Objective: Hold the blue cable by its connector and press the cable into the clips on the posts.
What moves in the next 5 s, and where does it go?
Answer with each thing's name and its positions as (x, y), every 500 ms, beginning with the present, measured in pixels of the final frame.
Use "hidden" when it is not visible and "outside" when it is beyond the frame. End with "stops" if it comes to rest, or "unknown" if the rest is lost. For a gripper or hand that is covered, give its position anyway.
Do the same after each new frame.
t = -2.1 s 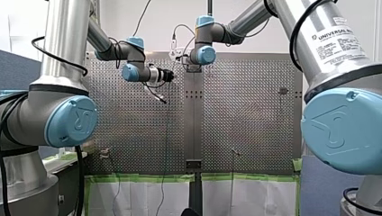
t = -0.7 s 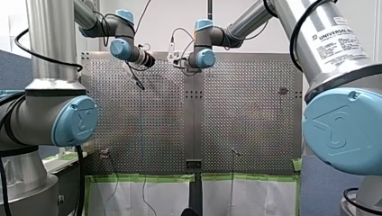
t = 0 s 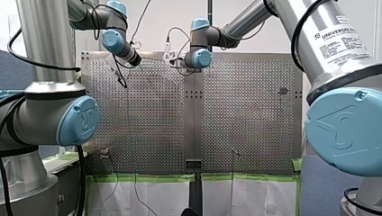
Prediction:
blue cable with connector: (131, 119) (122, 119) (115, 118) stops
robot's left gripper: (137, 61) (127, 60) (117, 59) (119, 59) (118, 63) (117, 61) (116, 64) (118, 61) stops
robot's right gripper: (172, 62) (169, 64) (166, 63) (163, 61) (165, 58) (168, 59) (169, 59) (170, 59) (174, 60) (178, 61) (180, 62)

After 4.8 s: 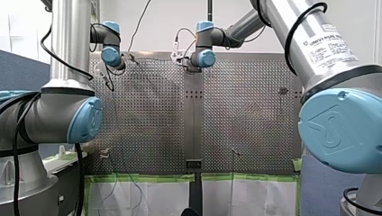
blue cable with connector: (116, 118) (116, 118) (119, 118) (116, 118) (122, 118) (125, 117) (125, 116) stops
robot's left gripper: (120, 65) (119, 62) (122, 63) (119, 65) (122, 68) (120, 69) (124, 57) (130, 51) (130, 59) (128, 59) (129, 54)
robot's right gripper: (180, 61) (182, 63) (181, 63) (180, 64) (180, 64) (179, 64) (183, 67) (186, 69) stops

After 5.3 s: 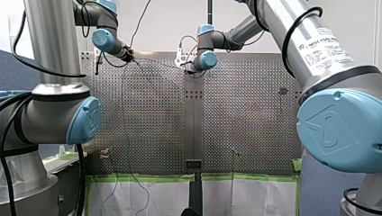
robot's left gripper: (130, 56) (130, 56) (128, 57) (132, 57) (142, 59) (145, 52) (147, 61) (149, 61) (146, 62) (144, 58) (141, 60)

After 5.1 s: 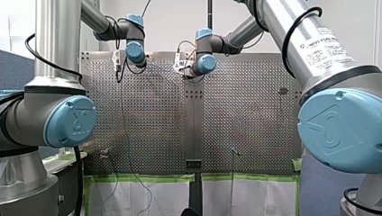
blue cable with connector: (124, 115) (121, 109) (123, 105) (126, 102) (129, 100) (136, 101) (142, 103) (148, 106) (153, 109) (155, 108) (157, 109)
robot's left gripper: (141, 62) (151, 75) (158, 86) (164, 101) (167, 117) (169, 127) (175, 136) (189, 143) (194, 154) (197, 161) (203, 161)
robot's right gripper: (185, 74) (188, 87) (193, 96) (199, 105) (202, 116) (211, 141) (219, 154) (233, 177) (246, 187) (251, 166) (256, 147)

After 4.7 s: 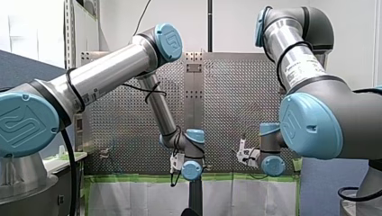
blue cable with connector: (156, 107) (158, 110) (159, 115) (162, 112) (164, 109) (166, 109) stops
robot's left gripper: (200, 159) (205, 166) (211, 158) (215, 158) (218, 159) (223, 161) (224, 159) (225, 158) (227, 158) (225, 155) (223, 154)
robot's right gripper: (254, 156) (257, 150) (261, 158) (267, 159) (269, 158) (273, 156) (275, 155) (276, 164) (278, 162) (275, 160) (275, 158)

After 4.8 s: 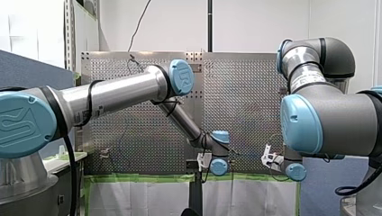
robot's left gripper: (224, 154) (222, 153) (223, 151) (220, 150) (220, 150) (218, 162) (217, 162) (217, 154) (213, 155) (215, 147) (213, 148)
robot's right gripper: (275, 159) (274, 158) (273, 161) (273, 160) (273, 160) (273, 159) (273, 157) (276, 155) (279, 153) (282, 152) (286, 150)

